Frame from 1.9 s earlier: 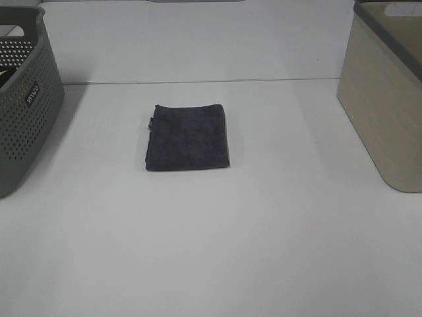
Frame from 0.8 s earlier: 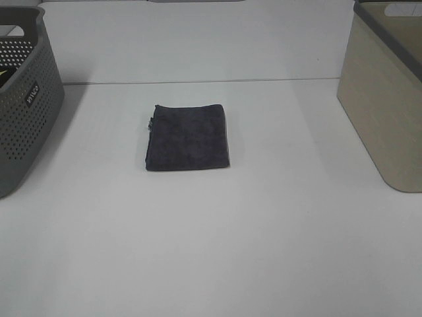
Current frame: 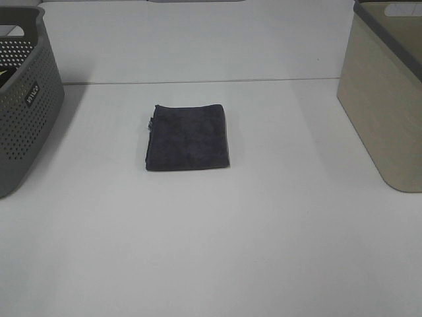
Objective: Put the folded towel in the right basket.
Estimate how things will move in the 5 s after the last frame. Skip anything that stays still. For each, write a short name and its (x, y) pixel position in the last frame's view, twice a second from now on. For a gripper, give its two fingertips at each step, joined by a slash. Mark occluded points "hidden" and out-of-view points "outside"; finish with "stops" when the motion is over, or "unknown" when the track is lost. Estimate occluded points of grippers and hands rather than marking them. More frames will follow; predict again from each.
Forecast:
black robot gripper: outside outside outside outside outside outside outside outside outside (217, 124)/(241, 132) (214, 129)/(232, 134)

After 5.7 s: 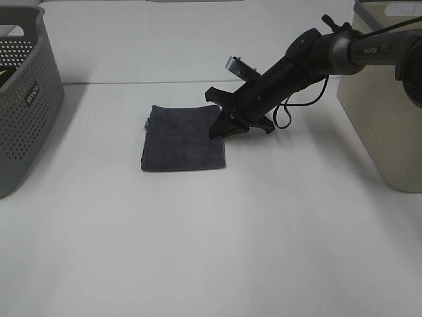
dark folded towel: (184, 139) (221, 86) (291, 36) (356, 4) hidden hidden hidden hidden hidden hidden hidden
black robot gripper: (210, 137)/(221, 137) (230, 63)/(236, 65) outside outside outside outside outside outside outside outside outside

